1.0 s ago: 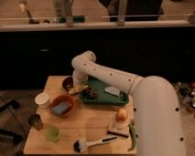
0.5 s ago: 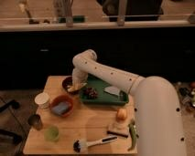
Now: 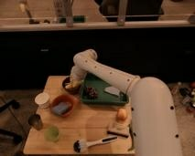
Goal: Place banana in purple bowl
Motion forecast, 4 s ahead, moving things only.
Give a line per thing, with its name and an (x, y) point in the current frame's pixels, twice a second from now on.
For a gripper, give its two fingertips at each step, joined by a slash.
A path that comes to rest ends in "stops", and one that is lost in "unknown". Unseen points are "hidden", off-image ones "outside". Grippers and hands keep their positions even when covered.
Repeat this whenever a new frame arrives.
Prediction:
yellow banana: (73, 85) (72, 83) (72, 83) (71, 82) (71, 82) (71, 82) (71, 81) (70, 81) (71, 83)
robot's right gripper: (72, 84)/(72, 83) (70, 82)/(70, 81) (70, 80)/(69, 79) (71, 80)/(70, 79) (70, 80)/(70, 79) (68, 82)/(67, 78) (69, 86)/(66, 72) (69, 86)/(64, 69) (70, 85)/(65, 68)

